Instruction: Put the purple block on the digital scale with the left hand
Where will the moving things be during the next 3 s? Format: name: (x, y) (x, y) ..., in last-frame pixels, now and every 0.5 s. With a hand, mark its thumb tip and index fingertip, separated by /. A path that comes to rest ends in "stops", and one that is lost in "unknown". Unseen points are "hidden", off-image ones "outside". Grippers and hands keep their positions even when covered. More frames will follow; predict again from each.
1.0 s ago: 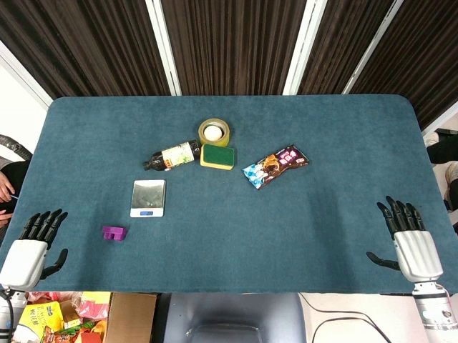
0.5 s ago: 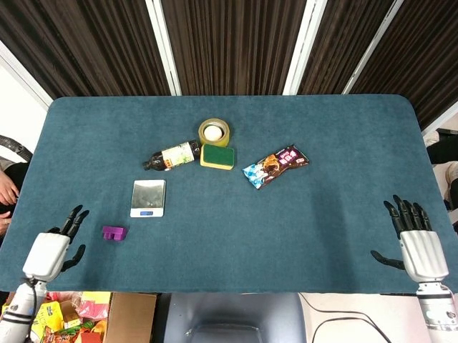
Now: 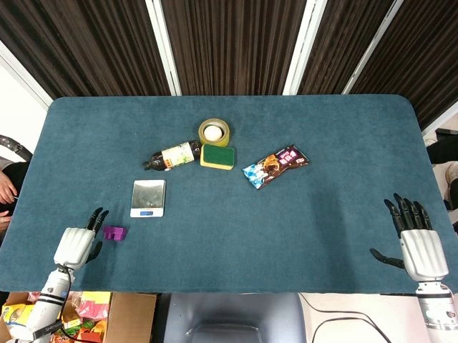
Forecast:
purple block: (114, 233) (115, 232) (121, 219) (134, 199) (146, 194) stops
left robot hand: (100, 242)/(108, 211) (111, 240)/(117, 214) (119, 227)/(122, 211) (132, 207)/(134, 190) (145, 202)/(146, 184) (152, 207)/(156, 175) (92, 242)/(92, 207)

